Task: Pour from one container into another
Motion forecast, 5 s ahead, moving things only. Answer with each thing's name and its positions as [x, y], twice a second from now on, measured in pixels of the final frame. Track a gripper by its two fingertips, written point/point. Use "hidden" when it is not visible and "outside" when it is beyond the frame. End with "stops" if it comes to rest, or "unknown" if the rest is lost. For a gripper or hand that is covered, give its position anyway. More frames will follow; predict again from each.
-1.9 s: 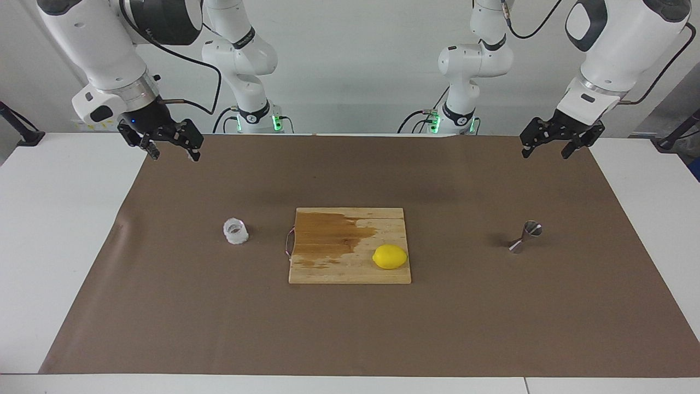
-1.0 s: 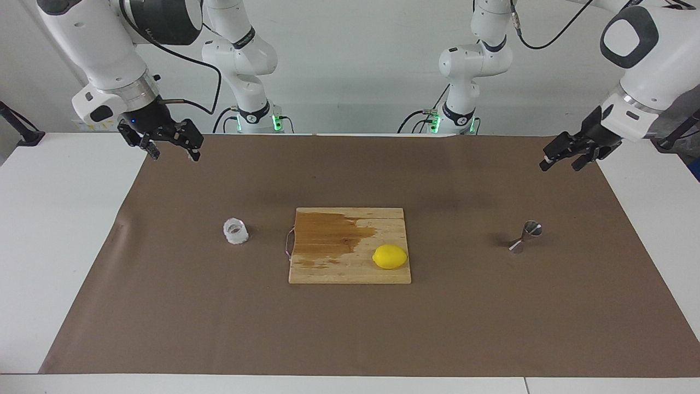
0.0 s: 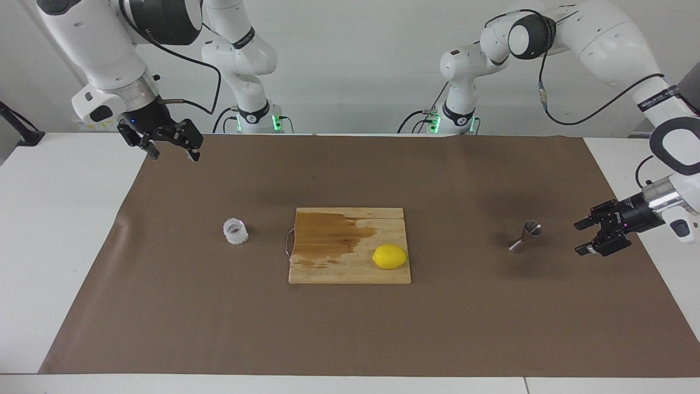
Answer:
robot's left gripper: [579, 250]/[578, 228] [573, 257]/[565, 231] [565, 263]/[553, 236] [552, 255]/[539, 228] [539, 251]/[524, 225] [534, 253]/[518, 227] [532, 253]/[515, 228] [531, 254]/[514, 229] [523, 250]/[514, 238] [521, 247]/[517, 241] [518, 244]/[514, 238]

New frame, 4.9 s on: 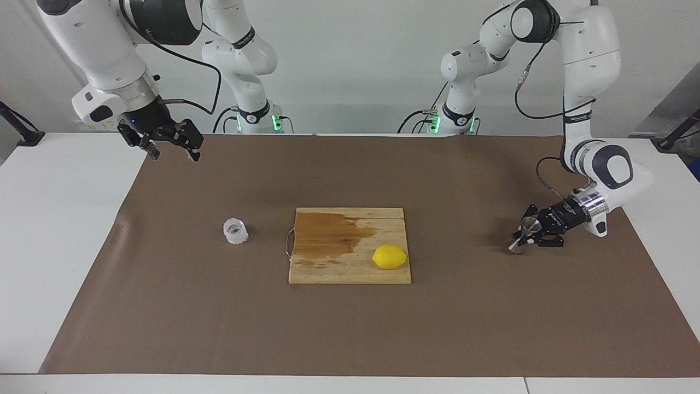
metal jigger: [524, 234] [501, 230] [453, 226] [435, 225] [363, 219] [351, 223] stops
robot's left gripper: [520, 245]/[515, 239] [497, 241]/[493, 234] [447, 237]/[443, 231] [383, 234]/[379, 228] [348, 229]/[345, 223] [347, 234]/[343, 228] [347, 237]/[343, 230] [362, 246]/[346, 222] [366, 239]/[353, 217] [370, 222]/[366, 203] [371, 210]/[382, 198]

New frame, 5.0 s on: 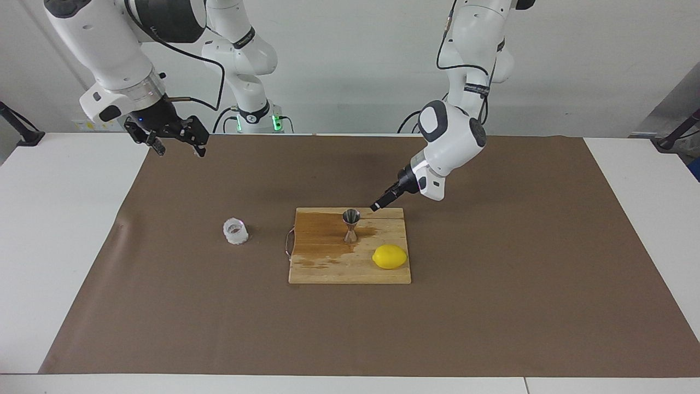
small clear glass cup: [235, 231] [235, 231] [235, 231] [235, 231] [235, 231] [235, 231] [235, 231] [240, 232] [269, 233] [315, 224] [324, 215]
robot's left gripper: [372, 209]/[385, 198] [408, 209]/[432, 202] [463, 202]/[494, 202] [534, 185]/[571, 187] [541, 153]/[580, 155] [538, 150]/[577, 152] [531, 157]/[570, 159] [523, 153]/[561, 155] stops
robot's right gripper: [164, 152]/[201, 153] [163, 158]/[201, 144] [164, 198]/[189, 171] [194, 235]/[208, 207] [222, 247]/[230, 220] [233, 245]/[239, 219] [239, 245]/[244, 223] [243, 245]/[247, 231] [272, 249]/[277, 233] [319, 239]/[324, 224] [322, 228]/[326, 214]

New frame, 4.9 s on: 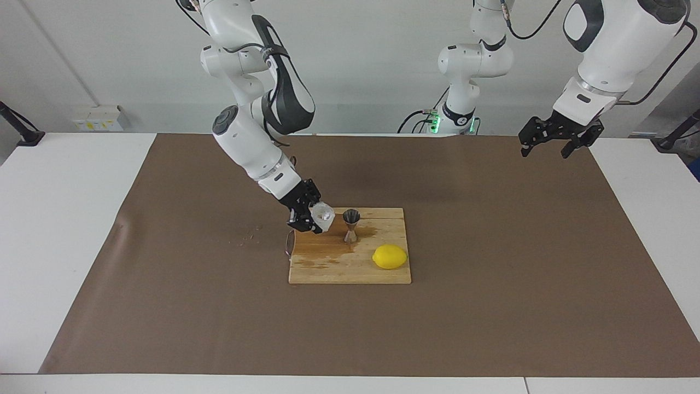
small clear glass cup: [322, 217] [332, 209] [333, 209] [333, 209] [333, 210] [336, 209] [337, 208] [335, 209] [335, 209] [336, 209] [322, 214]
robot's right gripper: [320, 231]/[323, 217] [327, 225]/[329, 212] [329, 224]/[329, 212] [329, 224]/[329, 212] [327, 225]/[327, 213] [332, 223]/[332, 211] [332, 223]/[332, 211] [332, 223]/[332, 211] [329, 224]/[330, 212] [334, 223]/[336, 210] [312, 232]/[315, 218]

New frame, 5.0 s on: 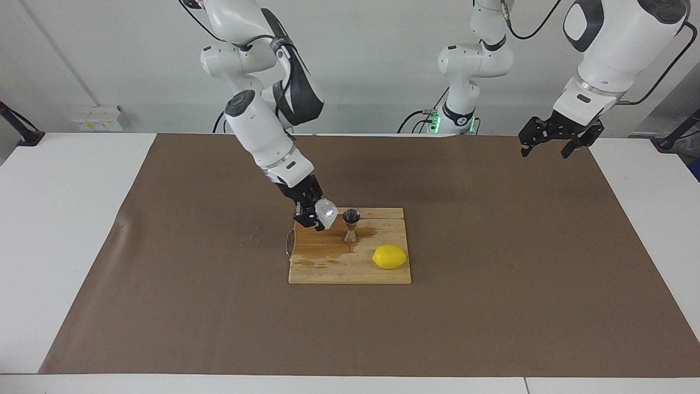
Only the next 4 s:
small clear glass cup: [325, 213] [296, 220] [248, 229] stops
robot's right gripper: [316, 231]/[319, 217] [273, 239]/[278, 225] [249, 243]/[253, 230] [246, 247]/[252, 226] [226, 240]/[236, 214] [222, 228]/[240, 202] [213, 216]/[241, 199] [204, 193]/[238, 191] [175, 158]/[215, 158]

